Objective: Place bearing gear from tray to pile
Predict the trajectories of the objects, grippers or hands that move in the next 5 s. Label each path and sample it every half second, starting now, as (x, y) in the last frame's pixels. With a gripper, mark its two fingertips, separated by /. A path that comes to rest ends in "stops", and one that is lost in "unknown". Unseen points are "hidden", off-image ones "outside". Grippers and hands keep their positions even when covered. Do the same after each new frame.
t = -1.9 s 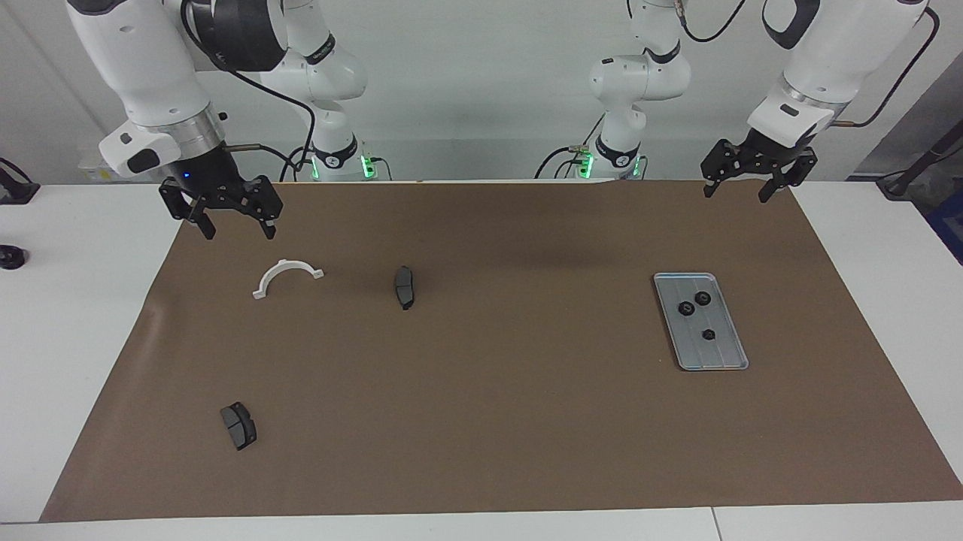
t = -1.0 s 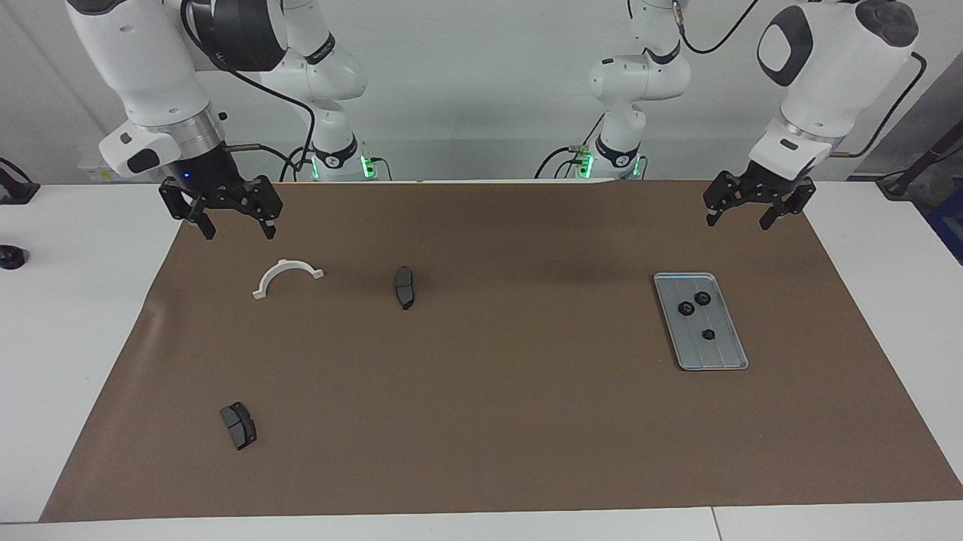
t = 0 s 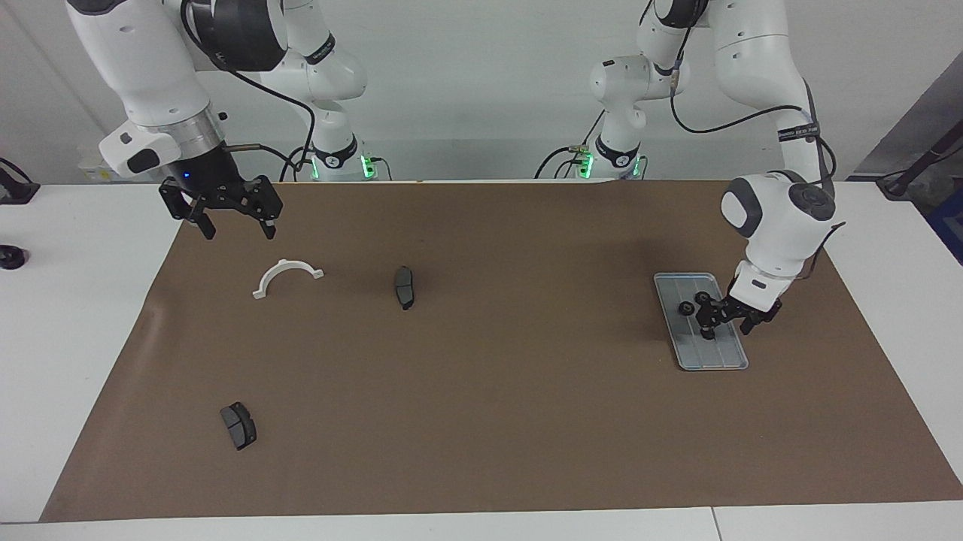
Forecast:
small black bearing gear: (709, 334) (709, 334) (709, 334) (714, 333) (671, 331) (561, 328) (497, 335) (493, 344) stops
robot's left gripper: (707, 336)/(746, 332) (703, 344)/(726, 342) (707, 344)/(720, 343) (711, 341)/(719, 340) (695, 336)/(703, 335) (545, 326)/(552, 325) (493, 340)/(500, 339) (490, 354)/(498, 352) (496, 354)/(525, 345) (633, 329)/(662, 305) (691, 326)/(710, 298)
robot's right gripper: (212, 235)/(268, 235) (212, 235)/(268, 235) (212, 235)/(268, 235) (212, 235)/(268, 235) (212, 235)/(268, 235) (212, 235)/(268, 235) (196, 234)/(251, 236) (201, 234)/(252, 240) (218, 264)/(272, 263) (288, 319)/(342, 316) (390, 360)/(440, 355)

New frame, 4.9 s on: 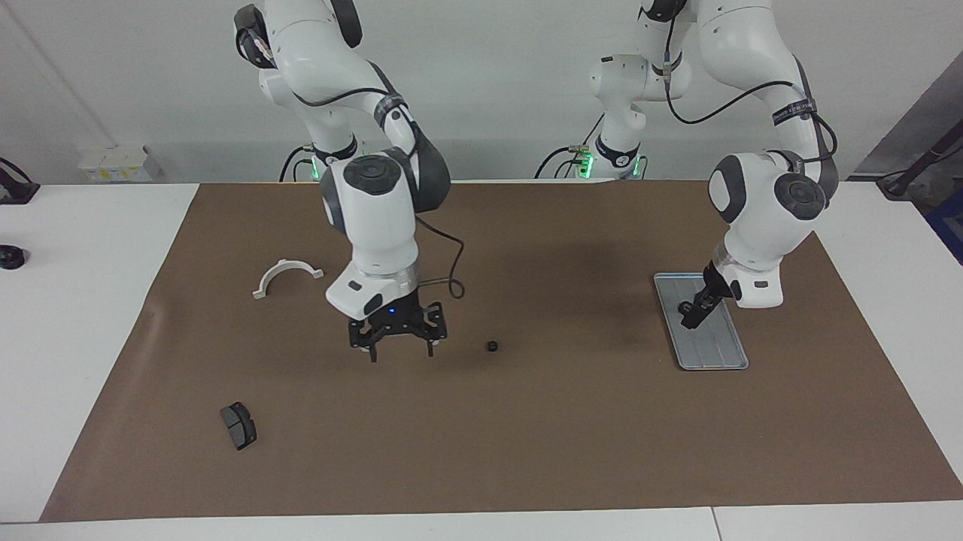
small black bearing gear: (492, 346) (492, 346) (492, 346) (492, 346) (492, 346) (493, 346) (496, 345) (488, 348) (413, 373) (321, 387) (265, 387)
black bearing gear: (686, 308) (686, 308) (686, 308) (686, 308) (685, 311) (694, 314) (695, 313) (666, 311) (594, 331) (505, 345) (483, 355)
robot's left gripper: (688, 326)/(709, 298) (690, 322)/(703, 297) (685, 325)/(696, 301) (682, 324)/(691, 305) (686, 320)/(691, 310) (694, 322)/(701, 312) (695, 319)/(706, 312) (675, 315)/(689, 309) (598, 337)/(613, 334) (489, 352)/(505, 351) (474, 360)/(489, 360)
robot's right gripper: (375, 358)/(426, 353) (460, 370)/(506, 368) (480, 364)/(524, 362) (474, 360)/(510, 359) (477, 356)/(503, 355) (487, 351)/(506, 350) (491, 348)/(502, 347) (486, 348)/(497, 348) (410, 375)/(422, 376) (308, 393)/(320, 394) (249, 389)/(261, 392)

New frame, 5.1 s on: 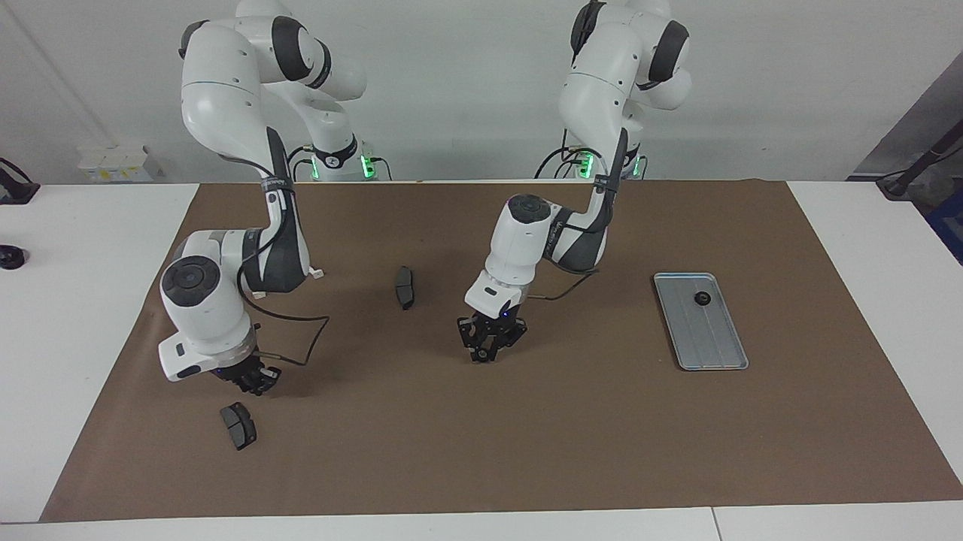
black bearing gear: (481, 356) (481, 358) (481, 358) (481, 358) (481, 358) (481, 358) (481, 358) (481, 358) (481, 358) (473, 361) (438, 376)
black bearing gear: (703, 298) (703, 298) (703, 298) (703, 298) (703, 298) (703, 298) (703, 298) (701, 302) (699, 304) (669, 303) (611, 311)
robot's left gripper: (472, 360)/(489, 360) (487, 343)/(529, 337) (655, 314)/(693, 299) (712, 309)/(742, 294) (691, 304)/(715, 291) (693, 306)/(713, 296) (692, 308)/(711, 298) (697, 309)/(708, 304) (703, 313)/(716, 309) (672, 305)/(686, 300) (614, 308)/(630, 306)
robot's right gripper: (246, 388)/(257, 391) (239, 375)/(276, 385) (293, 381)/(338, 389) (403, 364)/(448, 365) (454, 342)/(492, 341) (457, 347)/(490, 344) (460, 354)/(491, 350) (468, 355)/(499, 350) (468, 358)/(491, 354) (474, 358)/(489, 355) (453, 369)/(468, 367)

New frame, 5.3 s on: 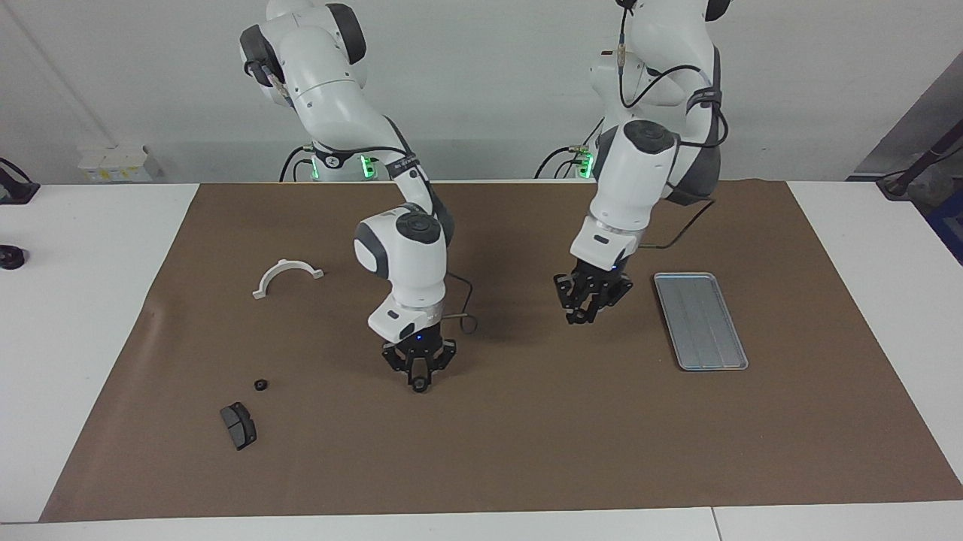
black bearing gear: (418, 385) (351, 390) (301, 366) (287, 348) (298, 343) stops
black bearing gear: (578, 316) (486, 347) (471, 356) stops
robot's left gripper: (568, 323)/(585, 322) (479, 357)/(494, 356) (458, 361)/(477, 360) (486, 345)/(528, 339) (633, 312)/(680, 311) (722, 288)/(772, 292) (715, 233)/(769, 239) (707, 206)/(761, 214) (705, 199)/(758, 206) stops
robot's right gripper: (407, 383)/(423, 383) (343, 386)/(359, 388) (291, 359)/(307, 363) (280, 341)/(295, 345) (288, 331)/(307, 338) (296, 333)/(327, 344) (372, 351)/(407, 352) (434, 352)/(466, 348) (451, 365)/(479, 359) (460, 362)/(486, 356) (457, 365)/(476, 362)

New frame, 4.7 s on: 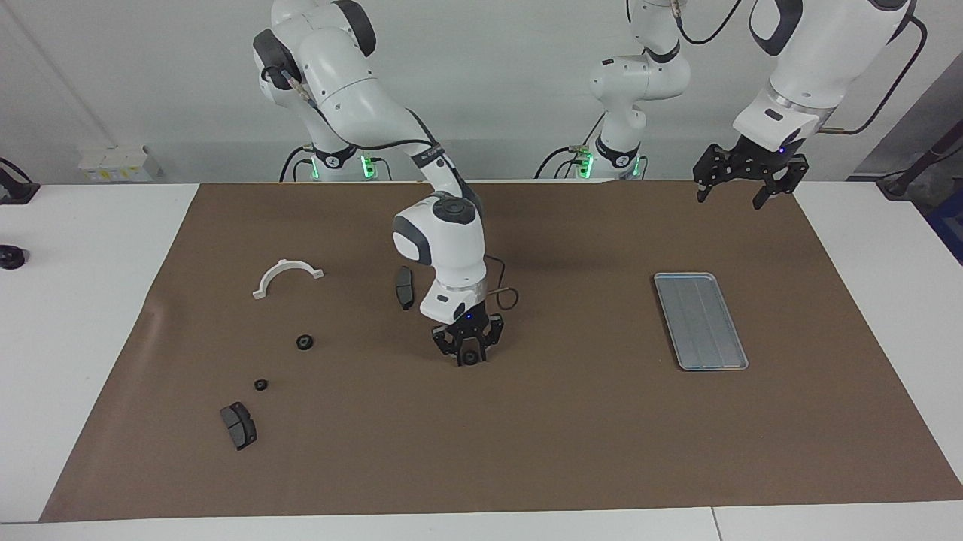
black bearing gear: (469, 358) (469, 358) (462, 361) (409, 381) (333, 400) (304, 408) stops
robot's right gripper: (459, 364)/(482, 359) (458, 365)/(476, 362) (459, 365)/(474, 362) (395, 390)/(412, 389) (310, 411)/(328, 411) (291, 412)/(309, 412) (285, 407)/(318, 408) (264, 356)/(299, 360) (240, 263)/(278, 268) (232, 222)/(271, 228) (220, 221)/(258, 228)

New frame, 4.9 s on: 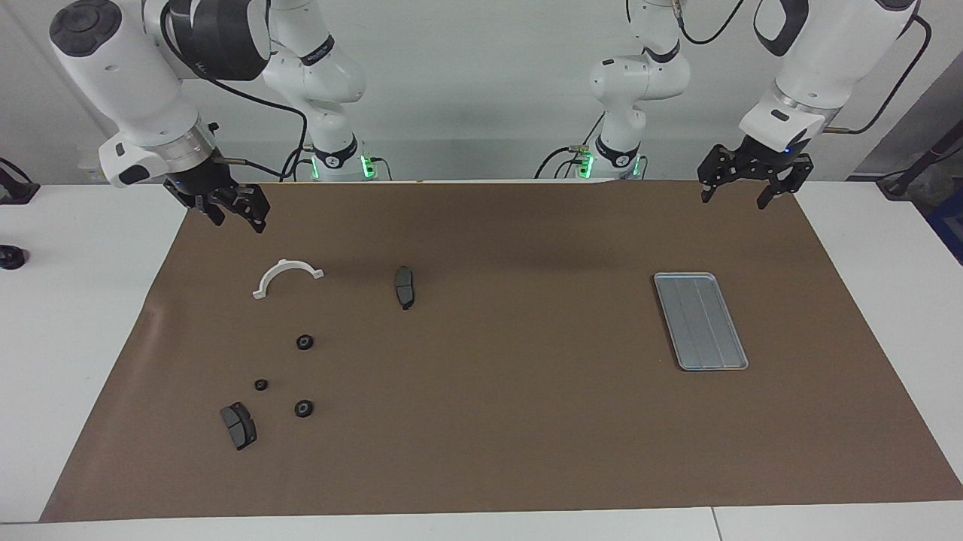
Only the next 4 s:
robot's right gripper: (221, 221)/(259, 228) (203, 221)/(243, 226) (179, 224)/(220, 228) (157, 217)/(201, 221) (177, 217)/(228, 219) (193, 215)/(247, 213) (209, 189)/(268, 184) (211, 185)/(268, 181) unknown

